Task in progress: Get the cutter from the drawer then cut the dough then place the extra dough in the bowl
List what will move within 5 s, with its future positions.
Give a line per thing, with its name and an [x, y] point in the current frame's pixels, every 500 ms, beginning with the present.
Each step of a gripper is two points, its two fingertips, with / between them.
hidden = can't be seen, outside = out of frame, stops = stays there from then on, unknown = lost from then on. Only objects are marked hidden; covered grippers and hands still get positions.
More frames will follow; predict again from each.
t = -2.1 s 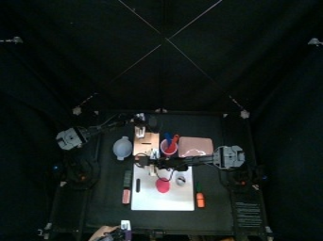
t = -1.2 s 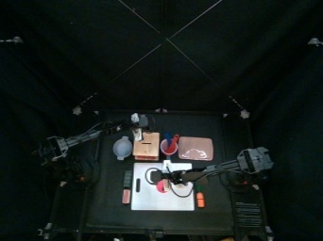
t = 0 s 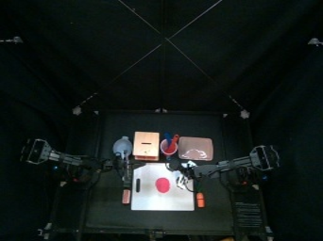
metal cookie cutter: [181, 180] [181, 180] [176, 181] hidden hidden [163, 185] stops
left gripper: [146, 164]/[146, 165] [146, 164]/[146, 166] [147, 163]/[147, 165] [144, 161]/[144, 162] [142, 159]/[142, 161] [141, 158]/[141, 160] [140, 158]/[140, 159] [144, 161]/[144, 163] [148, 165]/[148, 166] [152, 173]/[152, 175] [152, 174]/[152, 176]
right gripper: [176, 174]/[179, 182] [178, 176]/[180, 181] [174, 178]/[176, 182] [166, 181]/[167, 185] [162, 182]/[163, 186] [162, 181]/[162, 185] [161, 181]/[162, 185] [163, 181]/[164, 188] [166, 181]/[167, 191] [167, 179]/[167, 189] [165, 180]/[166, 187]

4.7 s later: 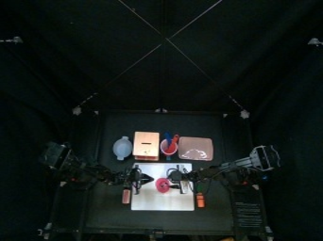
left gripper: [154, 179]/[154, 180] [150, 171]/[150, 173] [147, 166]/[147, 168] [145, 166]/[145, 167] [145, 166]/[145, 167] [144, 166]/[144, 167] [144, 166]/[144, 167] [143, 166]/[143, 167] [145, 166]/[145, 168] [149, 167]/[150, 171] [153, 173]/[153, 176]
right gripper: [166, 178]/[167, 186] [164, 181]/[165, 187] [163, 183]/[164, 187] [162, 183]/[163, 186] [162, 183]/[163, 186] [162, 183]/[163, 186] [162, 183]/[162, 186] [161, 183]/[162, 186] [162, 182]/[162, 188] [165, 179]/[166, 190] [167, 178]/[168, 189]

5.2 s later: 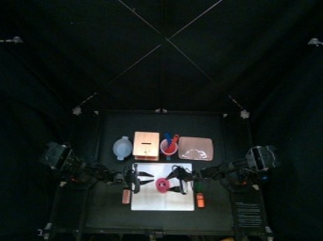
left gripper: [154, 176]/[154, 180] [157, 182]/[157, 189] stops

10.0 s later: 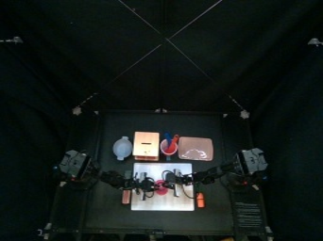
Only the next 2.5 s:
left gripper: [158, 186]/[158, 189] [158, 186]/[158, 189] [158, 186]/[158, 189] [157, 181]/[156, 188] [157, 176]/[156, 185] [157, 178]/[156, 186]

